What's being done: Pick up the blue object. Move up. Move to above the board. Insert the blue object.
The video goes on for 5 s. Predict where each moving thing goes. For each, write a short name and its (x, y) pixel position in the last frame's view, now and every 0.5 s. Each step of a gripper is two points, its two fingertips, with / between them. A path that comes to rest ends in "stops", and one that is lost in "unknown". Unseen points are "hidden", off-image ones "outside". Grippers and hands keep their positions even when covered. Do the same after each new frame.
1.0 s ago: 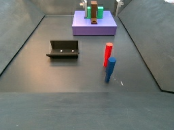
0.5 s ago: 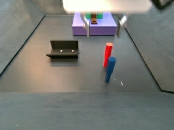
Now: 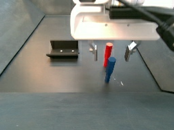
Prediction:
blue hexagonal peg: (110, 69) (110, 69) (111, 69) (112, 69) (112, 68) (114, 56) (125, 17) (113, 6) hidden hidden hidden
gripper: (96, 59)/(124, 60) (97, 64)/(125, 64) (105, 63)/(117, 64) (105, 63)/(118, 63) (105, 62)/(118, 63) (107, 50)/(121, 51) outside outside outside outside outside

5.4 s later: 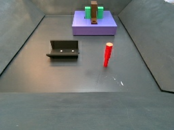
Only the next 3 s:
blue hexagonal peg: hidden hidden (94, 0) (94, 1) (93, 2) (93, 4) (93, 6)
gripper: outside outside outside outside outside outside (89, 2)/(95, 2)

